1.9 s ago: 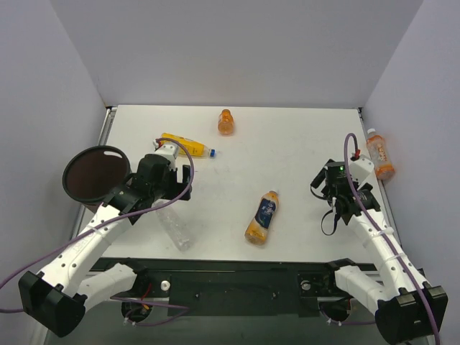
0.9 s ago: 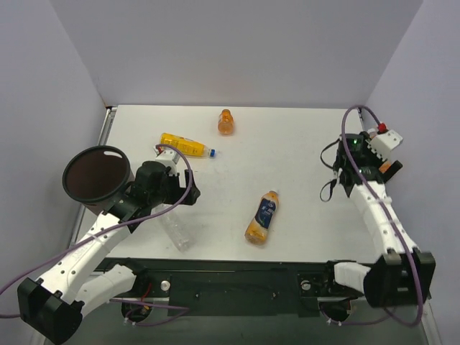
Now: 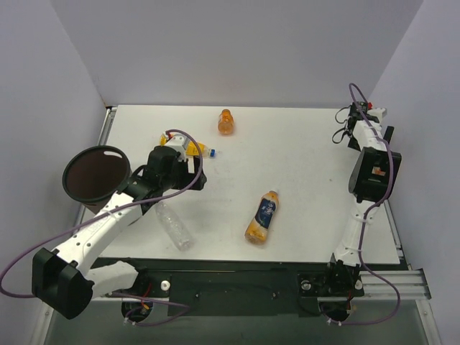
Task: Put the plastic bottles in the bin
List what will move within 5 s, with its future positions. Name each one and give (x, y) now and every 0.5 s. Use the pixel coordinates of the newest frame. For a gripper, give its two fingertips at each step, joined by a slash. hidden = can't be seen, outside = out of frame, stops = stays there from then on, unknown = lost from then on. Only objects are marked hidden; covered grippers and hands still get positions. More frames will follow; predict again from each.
orange-labelled bottle with white cap: (380, 156) (380, 156) (380, 156) (380, 156) (380, 156) (381, 156) (382, 156) (382, 138) hidden (285, 148) (240, 149)
robot's left gripper: (183, 176)/(206, 179) (183, 174)/(206, 179) (185, 174)/(208, 178) (186, 172)/(208, 177) (187, 173)/(210, 177) (188, 172)/(211, 176) (190, 173)/(212, 177) (187, 178)/(209, 181) (169, 165)/(194, 165) (168, 168)/(193, 166) (169, 174)/(193, 171)
robot's right gripper: (364, 152)/(387, 156) (364, 155)/(387, 153) (366, 157)/(389, 152) (368, 158)/(390, 152) (372, 160)/(394, 154) (375, 159)/(386, 156) (375, 162)/(383, 160) (377, 152)/(386, 150) (339, 142)/(349, 141) (283, 150)/(291, 152) (231, 151)/(238, 154)

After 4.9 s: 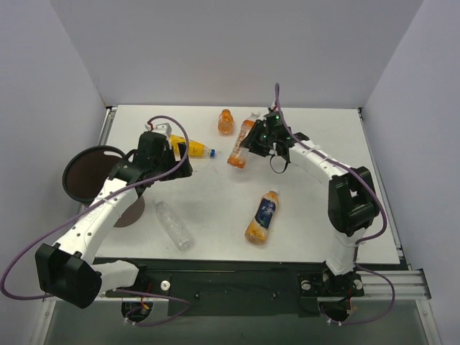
orange-labelled bottle with white cap: (243, 142) (227, 182) (220, 182) (223, 181) (195, 168) (145, 147) (95, 126) hidden (103, 194) (103, 194) hidden
clear water bottle: (173, 225) (173, 225) (173, 225) (173, 225) (173, 225) (173, 225) (173, 225) (173, 225) (173, 225) (173, 225) (159, 200)
robot's left gripper: (168, 173)/(191, 169) (175, 181)/(199, 179) (192, 183)/(214, 181) (215, 174)/(237, 175) (213, 177)/(226, 178) (169, 119)/(185, 117) (82, 127)/(106, 120) (78, 147)/(109, 137) (148, 177)/(176, 174) (155, 227)/(179, 218) (167, 224)/(181, 217)
robot's right gripper: (241, 145)/(248, 149) (225, 181)/(233, 185) (246, 161)/(269, 166) (284, 163)/(310, 169) (286, 170)/(312, 175) (293, 172)/(320, 176) (297, 171)/(325, 175) (297, 171)/(324, 174) (292, 167)/(318, 172) stops

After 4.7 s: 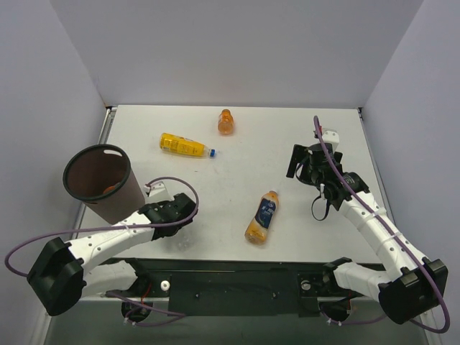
clear water bottle: (173, 225) (147, 177) (121, 130) hidden hidden (97, 172) (97, 172) (97, 172) (97, 172) hidden (97, 172)
orange bottle with dark blue label: (262, 218) (262, 218) (262, 218) (262, 218) (262, 218) (262, 218) (262, 218) (260, 210) (205, 167) (110, 119) (103, 143)
robot's left gripper: (161, 228)/(182, 218) (172, 206)/(188, 202) (120, 133)/(142, 131) (70, 145)/(91, 138) (75, 153)/(107, 144) (189, 161)/(215, 166) (248, 199)/(270, 209) (253, 212)/(267, 222) (218, 152)/(233, 158) (89, 126)/(111, 121) (84, 138)/(102, 132)
robot's right gripper: (291, 167)/(318, 172) (292, 167)/(318, 171) (293, 168)/(320, 172) (295, 170)/(321, 175) (295, 170)/(321, 175) (299, 168)/(326, 174) (314, 173)/(341, 181) (318, 173)/(345, 183) (317, 172)/(344, 182) stops

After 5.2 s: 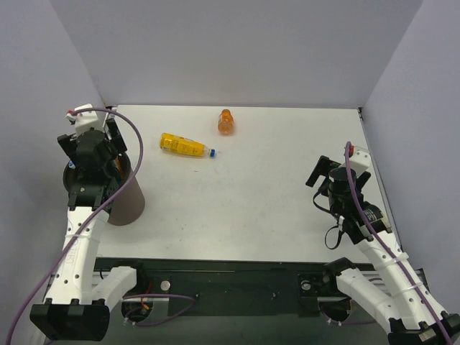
orange bottle with dark blue label: (111, 164) hidden (119, 180) (119, 180) hidden hidden hidden (119, 180) (119, 180) hidden hidden
yellow bottle with blue cap: (186, 146) (186, 146) (186, 146) (186, 146) (186, 146) (190, 140) (135, 125) (79, 108) (88, 137) hidden hidden
robot's left gripper: (79, 145)/(109, 135) (111, 135)/(140, 128) (184, 151)/(207, 144) (179, 156)/(194, 140) (182, 155)/(192, 137) (193, 148)/(196, 139) (199, 114)/(210, 109) (85, 115)/(100, 108) (88, 155)/(101, 148) (76, 158)/(104, 143) (130, 125)/(161, 121)
robot's right gripper: (315, 171)/(341, 181) (313, 173)/(339, 182) (313, 173)/(339, 182) (321, 180)/(349, 189) (319, 182)/(347, 190) (318, 183)/(346, 191) (313, 185)/(340, 192) (299, 183)/(324, 191) (298, 180)/(322, 188) (295, 181)/(318, 189) (294, 181)/(317, 189)

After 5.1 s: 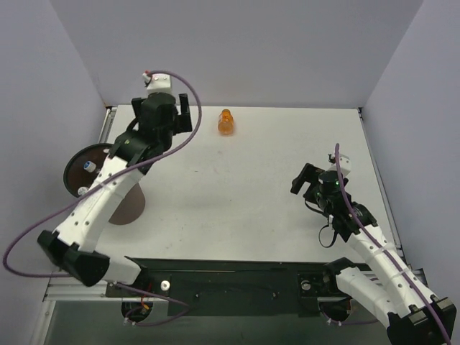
small orange bottle with orange cap: (226, 123) (226, 123) (226, 123) (226, 123) hidden hidden hidden (213, 103) (130, 119) (105, 138) hidden
robot's left gripper: (154, 118)/(183, 116) (207, 123)/(230, 124) (212, 124)/(233, 124) (217, 116)/(237, 114) (218, 119)/(236, 116) (218, 126)/(233, 124) (216, 130)/(231, 128) (206, 114)/(225, 112) (115, 132)/(137, 124) (87, 160)/(110, 148) (76, 171)/(94, 157)
robot's right gripper: (294, 181)/(317, 189) (297, 179)/(321, 188) (297, 179)/(322, 186) (296, 180)/(320, 188) (295, 178)/(319, 185) (295, 177)/(320, 184) (294, 178)/(319, 185) (293, 176)/(317, 183) (292, 177)/(315, 184) (289, 176)/(312, 183) (287, 176)/(310, 183)

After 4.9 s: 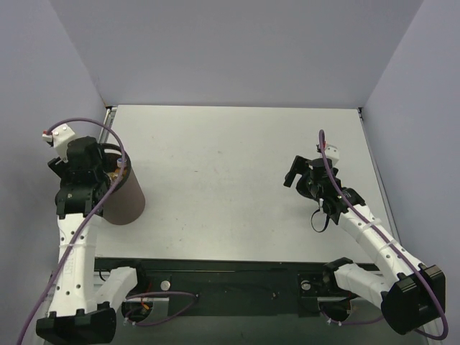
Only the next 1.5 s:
small orange bottle with orange cap: hidden hidden (99, 172) (90, 171)
robot's left gripper: (75, 173)/(95, 159) (81, 167)/(99, 153) (76, 171)/(101, 154) (131, 149)/(158, 145)

